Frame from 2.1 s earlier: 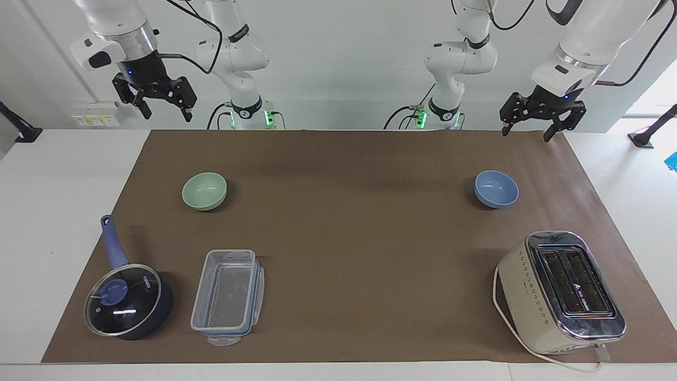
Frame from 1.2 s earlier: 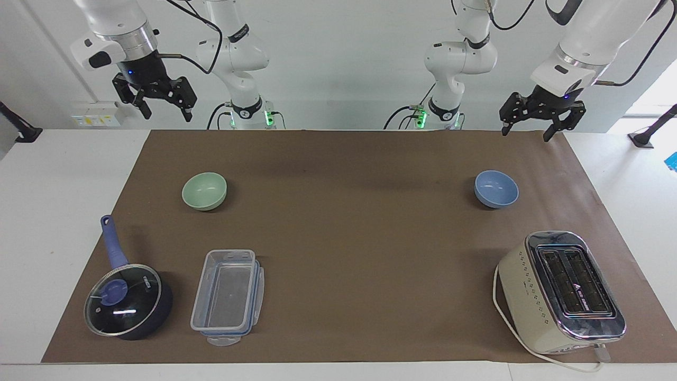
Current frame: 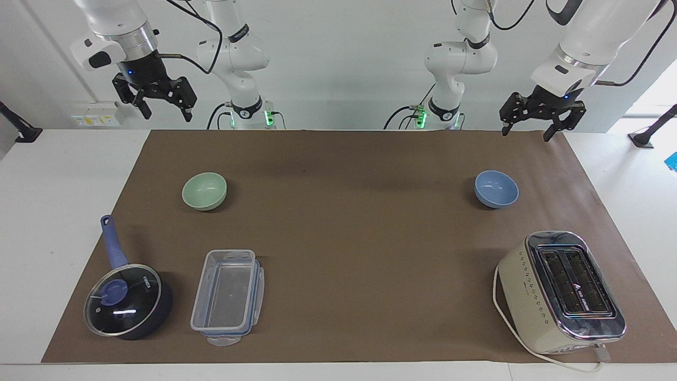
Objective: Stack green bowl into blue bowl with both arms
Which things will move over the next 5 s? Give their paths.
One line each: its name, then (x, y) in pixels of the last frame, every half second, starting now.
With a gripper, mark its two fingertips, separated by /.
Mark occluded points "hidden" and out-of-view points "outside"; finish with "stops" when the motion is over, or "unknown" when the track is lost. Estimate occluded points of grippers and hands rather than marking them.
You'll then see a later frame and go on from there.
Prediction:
robot's left gripper: (507, 133)/(546, 138) (507, 133)/(546, 138) (507, 133)/(546, 138) (506, 133)/(545, 138) (511, 140)/(549, 143) (539, 165)/(573, 168) (534, 177)/(565, 181) (516, 188)/(543, 192) (508, 194)/(530, 196) (513, 190)/(514, 190) (508, 185)/(509, 185)

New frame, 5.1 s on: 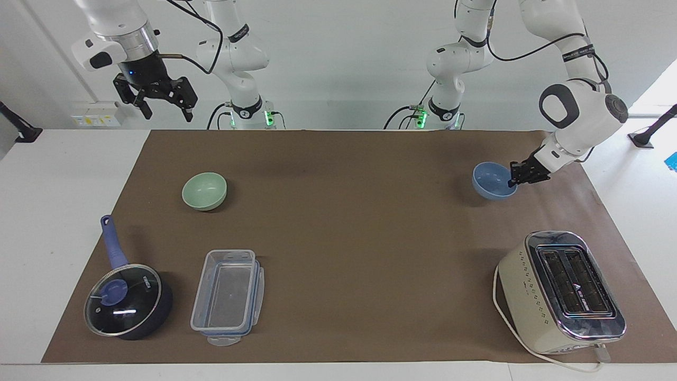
blue bowl: (494, 181) (427, 182) (366, 189) (358, 188) stops
robot's left gripper: (499, 185)/(501, 185) (432, 189)/(433, 190) (382, 193)/(383, 193) (375, 192)/(379, 192) (368, 193)/(394, 195) (416, 180)/(447, 185) (486, 148)/(522, 154) (522, 137)/(561, 142) stops
robot's right gripper: (151, 116)/(189, 119) (151, 116)/(189, 119) (151, 116)/(189, 119) (151, 116)/(189, 119) (151, 116)/(189, 119) (151, 116)/(189, 119) (151, 116)/(189, 119) (151, 116)/(189, 119) (140, 143)/(179, 144) (156, 189)/(189, 189) (168, 197)/(197, 196)

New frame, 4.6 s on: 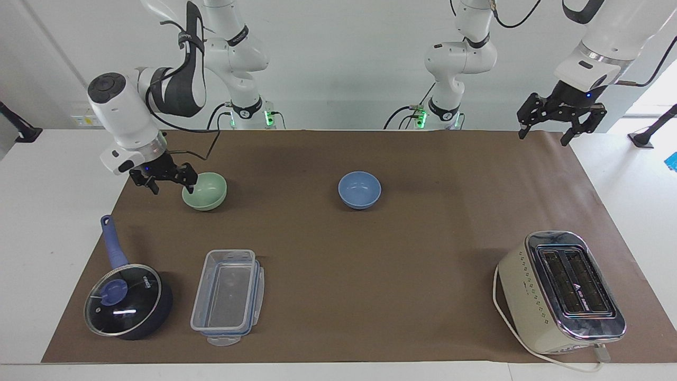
green bowl: (204, 192) (204, 192) (204, 192) (209, 193) (213, 194) (265, 196) (314, 189) (342, 185) (359, 184) stops
robot's right gripper: (158, 192)/(190, 191) (169, 197)/(198, 196) (175, 196)/(199, 195) (187, 197)/(188, 197) (192, 195)/(193, 195) (243, 199)/(244, 199) (292, 189)/(293, 189) (326, 181)/(327, 182) (337, 182)/(339, 182) (341, 187)/(343, 187) (342, 187)/(343, 187)

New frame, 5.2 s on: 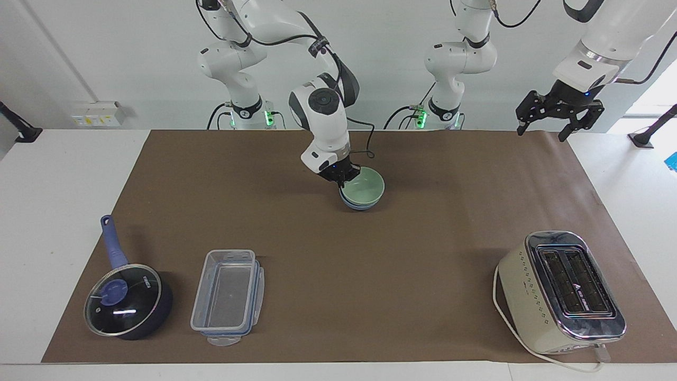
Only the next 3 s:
robot's right gripper: (341, 186)/(343, 186) (334, 185)/(347, 185) (298, 196)/(329, 196) (245, 181)/(279, 183) (199, 147)/(235, 150) (155, 116)/(191, 122) (156, 118)/(192, 124)

